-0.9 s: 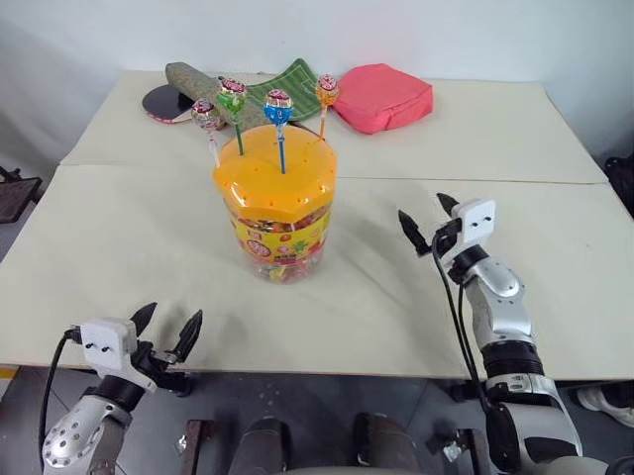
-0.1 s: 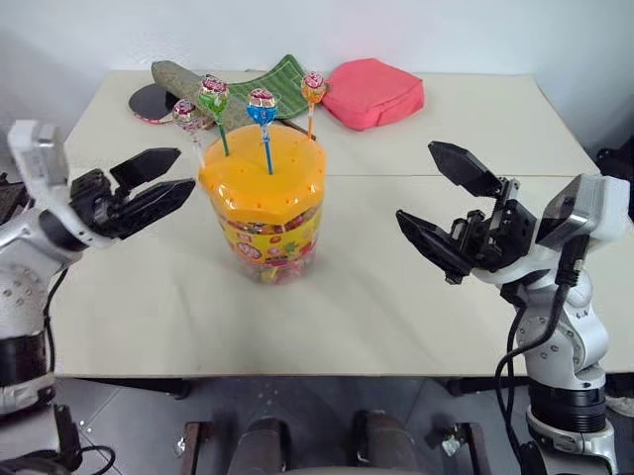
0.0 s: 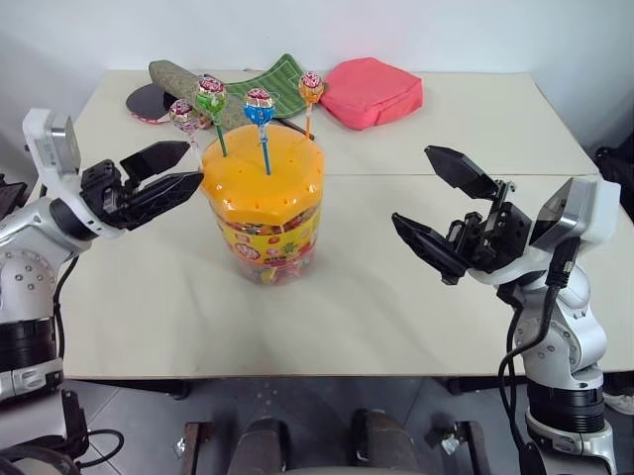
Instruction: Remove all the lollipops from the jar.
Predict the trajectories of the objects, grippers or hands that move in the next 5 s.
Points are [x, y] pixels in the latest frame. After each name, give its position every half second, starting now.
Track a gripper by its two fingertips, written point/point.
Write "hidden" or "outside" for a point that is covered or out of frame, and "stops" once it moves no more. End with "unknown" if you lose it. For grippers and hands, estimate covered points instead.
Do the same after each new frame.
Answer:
pink lollipop: [187, 127] [165, 101] [155, 195] [184, 245] [202, 213] hidden hidden hidden hidden hidden hidden
green lollipop: [212, 108] [209, 109] [218, 106] [211, 109] [216, 107] [215, 104] [139, 105] [114, 222] [128, 301] [128, 305] [117, 312]
orange lollipop: [310, 99] [310, 99] [315, 97] [308, 98] [313, 97] [313, 95] [302, 94] [304, 95] [306, 96] [299, 96] [285, 95]
blue lollipop: [261, 123] [261, 123] [267, 121] [262, 123] [266, 120] [265, 119] [259, 122] [260, 122] [260, 121] [251, 122] [235, 126]
left gripper: [190, 144]/[204, 174] [180, 113]/[188, 124] [167, 201]/[171, 204] [138, 271]/[156, 275] [188, 152]/[204, 179] [231, 126]/[238, 141] [165, 123]/[169, 128] [131, 232]/[135, 235] [117, 276]/[137, 290] [98, 191]/[122, 222] [118, 173]/[130, 207]
right gripper: [392, 215]/[425, 148] [389, 223]/[421, 156] [376, 277]/[384, 211] [377, 308]/[371, 240] [396, 266]/[404, 191] [396, 252]/[410, 178] [381, 267]/[386, 188] [365, 297]/[359, 224] [362, 284]/[357, 218] [329, 170]/[351, 126] [262, 139]/[285, 107]

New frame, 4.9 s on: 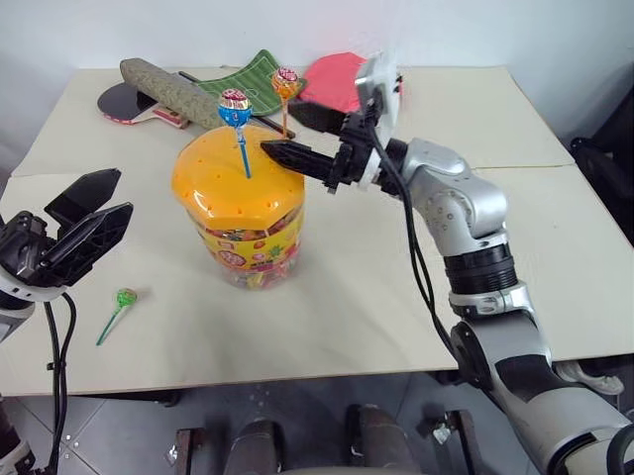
orange lollipop: [285, 96] [281, 93] [376, 149] [471, 204] hidden [515, 204] [515, 203] [511, 201] [509, 200] [513, 202] [517, 205]
blue lollipop: [237, 125] [230, 132] [234, 129] [239, 127] [244, 126] [241, 127] [236, 129] [283, 151] [406, 208] [482, 243] hidden
left gripper: [120, 171]/[133, 205] [108, 179]/[120, 214] [130, 202]/[141, 248] [152, 224]/[163, 282] [131, 222]/[147, 273] [113, 215]/[132, 259] [114, 211]/[132, 256] [127, 216]/[142, 264] [165, 240]/[174, 295] [178, 253]/[191, 306] [135, 251]/[172, 282]
right gripper: [261, 144]/[287, 106] [269, 118]/[276, 113] [356, 171]/[366, 161] [442, 224]/[456, 208] [389, 222]/[393, 180] [282, 190]/[284, 149] [238, 169]/[239, 152] [278, 180]/[278, 173] [403, 225]/[404, 221] [463, 258]/[465, 248] [385, 274]/[385, 228]

